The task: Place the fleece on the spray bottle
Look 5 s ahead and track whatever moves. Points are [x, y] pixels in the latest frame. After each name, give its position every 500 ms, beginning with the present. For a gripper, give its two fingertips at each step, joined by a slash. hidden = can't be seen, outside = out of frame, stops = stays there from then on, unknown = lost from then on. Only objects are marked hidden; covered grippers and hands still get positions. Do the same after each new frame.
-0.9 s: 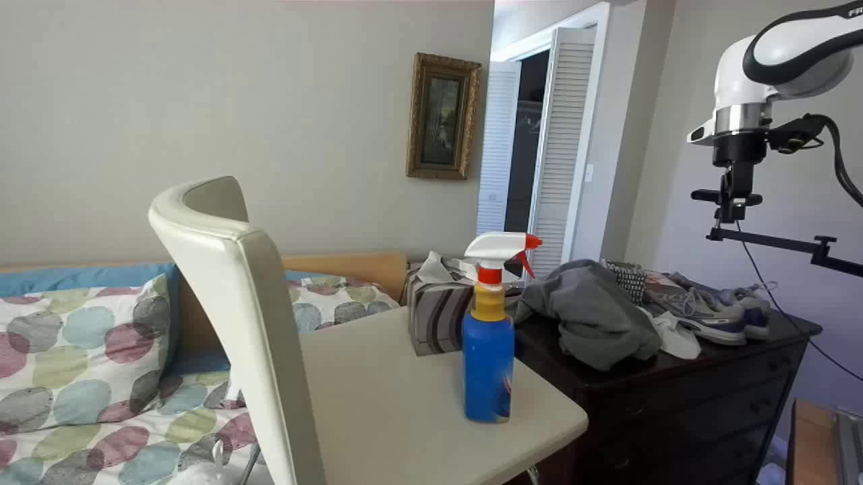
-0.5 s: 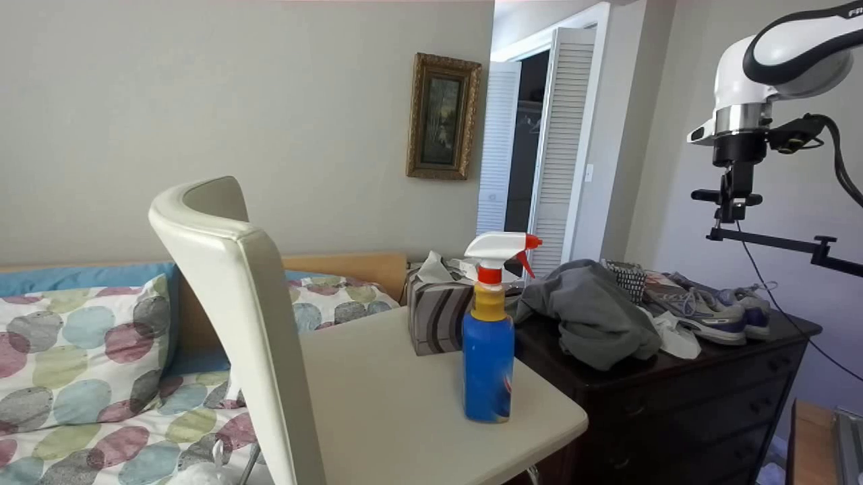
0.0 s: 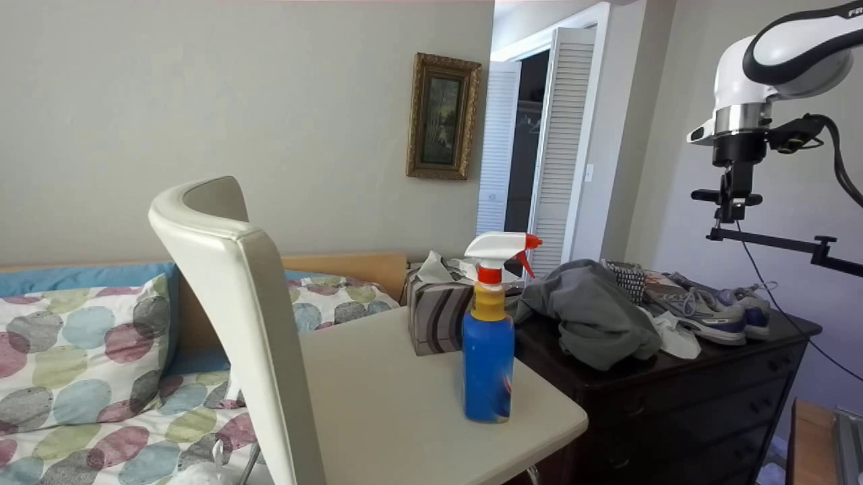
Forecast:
grey fleece: [588, 314] [588, 314] [588, 314] [588, 314] [588, 314] [588, 314] [588, 317] [586, 316] [584, 308] [587, 282] [589, 255]
gripper: [728, 223]/[735, 220] [696, 240]/[690, 240] [635, 266]/[610, 267] [606, 278]/[574, 275] [605, 282]/[572, 279] [604, 285]/[571, 281] [597, 295]/[576, 292] [589, 295]/[586, 295] [591, 270]/[589, 269] [586, 210]/[584, 209] [596, 183]/[594, 182]

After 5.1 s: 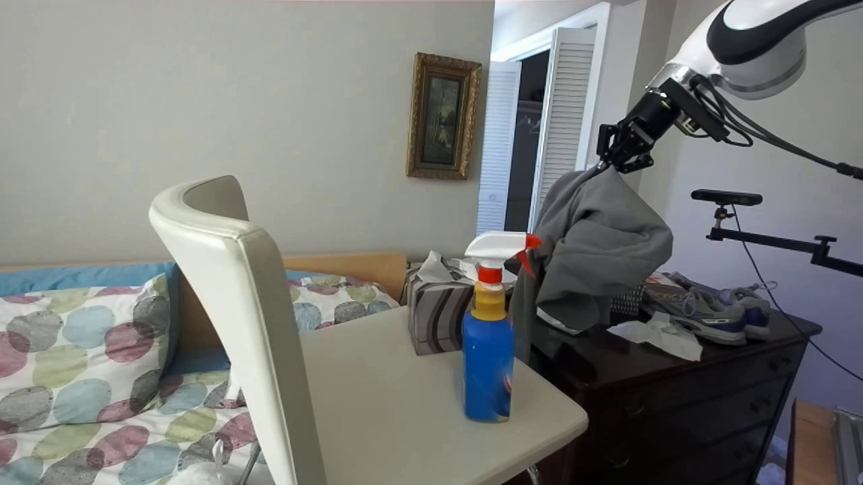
grey fleece: [589, 252] [586, 241] [581, 198] [560, 173] [537, 179] [533, 221] [525, 248] [518, 262] stops
gripper: [596, 183]/[594, 182] [586, 169]/[584, 167] [578, 108]/[577, 106] [546, 77]/[545, 75] [515, 86]/[514, 84] [538, 140]/[538, 139] [548, 197]/[548, 196] [562, 234]/[564, 233] [524, 162]/[531, 148] [563, 94]/[560, 66] [634, 49]/[635, 21]

